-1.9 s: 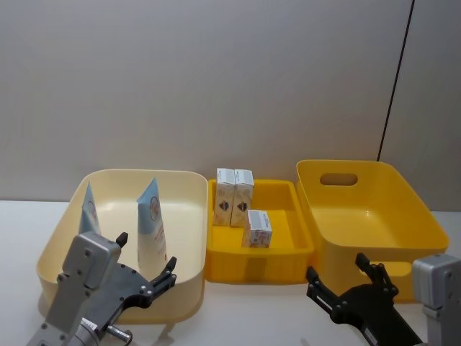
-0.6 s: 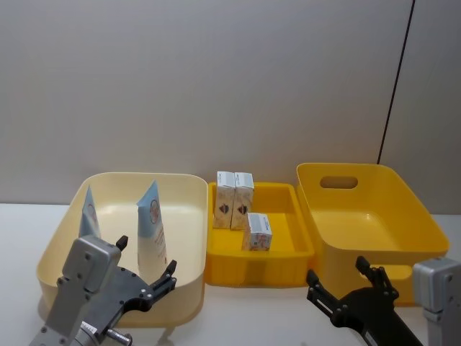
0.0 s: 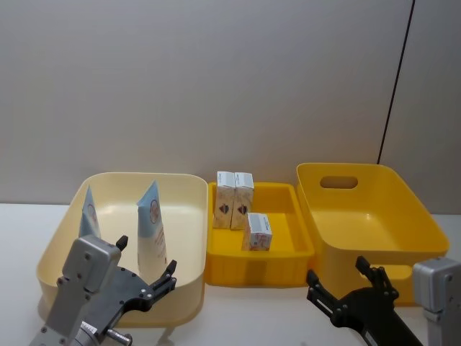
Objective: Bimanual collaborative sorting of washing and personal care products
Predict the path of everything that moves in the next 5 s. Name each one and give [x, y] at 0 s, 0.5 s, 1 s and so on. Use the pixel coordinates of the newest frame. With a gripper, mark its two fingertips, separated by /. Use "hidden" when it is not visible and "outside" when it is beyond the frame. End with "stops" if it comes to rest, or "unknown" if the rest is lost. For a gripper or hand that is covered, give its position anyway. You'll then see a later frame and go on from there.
robot's right gripper: [310, 272]/[358, 258] [310, 272]/[358, 258] [310, 272]/[358, 258] [310, 272]/[358, 258] [283, 255]/[328, 243] [259, 219]/[304, 213] [253, 203]/[297, 199] [246, 206]/[289, 205] [239, 216]/[282, 215] [233, 225]/[275, 224] [234, 228]/[268, 228]

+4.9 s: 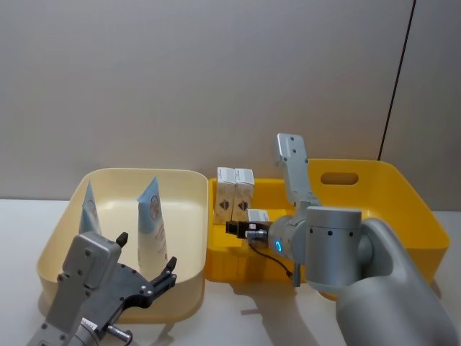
small printed carton: [256, 241] [249, 241] [249, 236] [249, 203] [269, 154] [309, 190] [349, 226] [389, 262] stops
robot's left gripper: [125, 236]/[172, 260] [125, 236]/[172, 260] [125, 236]/[172, 260] [125, 236]/[172, 260] [125, 236]/[172, 260] [125, 236]/[172, 260] [125, 236]/[172, 260] [125, 236]/[172, 260] [126, 232]/[173, 256] [128, 221]/[173, 241] [132, 211]/[176, 229]
robot's right gripper: [232, 227]/[270, 227] [240, 229]/[260, 229] [241, 225]/[259, 224] [242, 190]/[260, 190] [259, 141]/[278, 141] [317, 107]/[338, 107] [368, 123]/[389, 123] [373, 145]/[409, 144] [373, 152]/[419, 150] stops

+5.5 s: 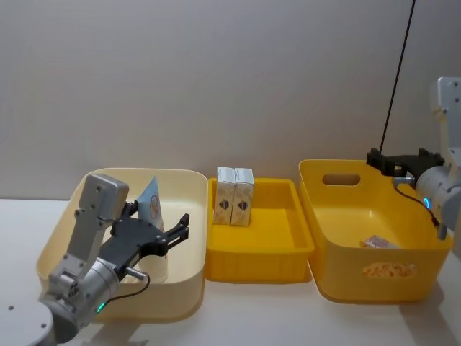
blue and white tube: [152, 235] [154, 233] [158, 233] [162, 235] [164, 234] [167, 220] [171, 167] [189, 114] [204, 101] [210, 101] [212, 102]
robot's left gripper: [143, 200]/[185, 218] [148, 195]/[189, 214] [159, 197]/[182, 208] [166, 202]/[173, 206] [167, 202]/[172, 205] [168, 187]/[174, 189] [168, 138]/[175, 141] [186, 70]/[192, 74] [206, 46]/[213, 49] [213, 45]/[219, 48] [212, 44]/[219, 47]
robot's right gripper: [375, 154]/[421, 153] [375, 154]/[421, 153] [375, 154]/[421, 153] [375, 154]/[421, 153] [375, 154]/[421, 153] [375, 154]/[421, 153] [375, 155]/[421, 153] [362, 149]/[407, 143] [339, 154]/[382, 141] [315, 166]/[353, 148] [283, 169]/[320, 149]

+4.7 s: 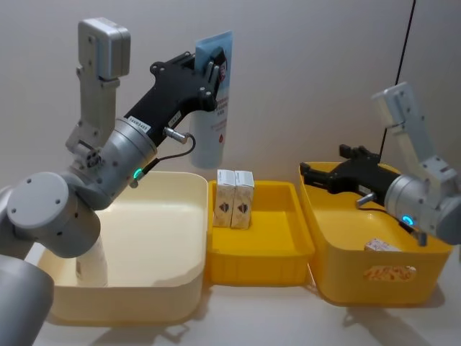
blue and white tube: [211, 101] [213, 102] [214, 104] [212, 108] [212, 110] [212, 113] [211, 114] [209, 113] [209, 113] [213, 111] [240, 101]
robot's left gripper: [212, 44]/[219, 47] [213, 46]/[220, 49] [214, 48]/[221, 51] [211, 53]/[218, 55] [210, 56]/[217, 59] [211, 59]/[218, 61] [211, 60]/[218, 62] [209, 59]/[216, 61] [208, 58]/[214, 61] [201, 53]/[224, 62] [190, 49]/[236, 66]
robot's right gripper: [304, 166]/[342, 147] [270, 169]/[305, 150] [235, 174]/[265, 156] [214, 182]/[239, 166] [209, 172]/[237, 153] [204, 167]/[233, 143] [192, 161]/[222, 135] [188, 155]/[213, 133] [189, 151]/[209, 134] [189, 150]/[208, 134] [218, 139]/[237, 124]

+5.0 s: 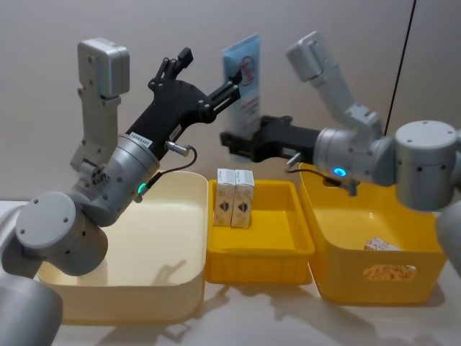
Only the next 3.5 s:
small printed carton: [388, 261] [388, 261] [388, 261] [388, 261] [390, 261] [396, 259] [401, 259] [403, 259]
blue and white tube: [243, 99] [299, 97] [327, 126] [337, 175] [345, 217] [346, 234] [348, 241] [349, 241]
deep yellow basket with handles: [373, 234] [373, 234] [373, 233] [374, 233] [375, 232] [380, 231] [384, 231] [385, 231]
robot's right gripper: [222, 137]/[242, 122] [279, 126]/[300, 114] [327, 144]/[349, 134] [355, 177]/[379, 169] [368, 215]/[404, 203] [381, 235]/[417, 224] [385, 233]/[422, 222] [387, 221]/[426, 208]

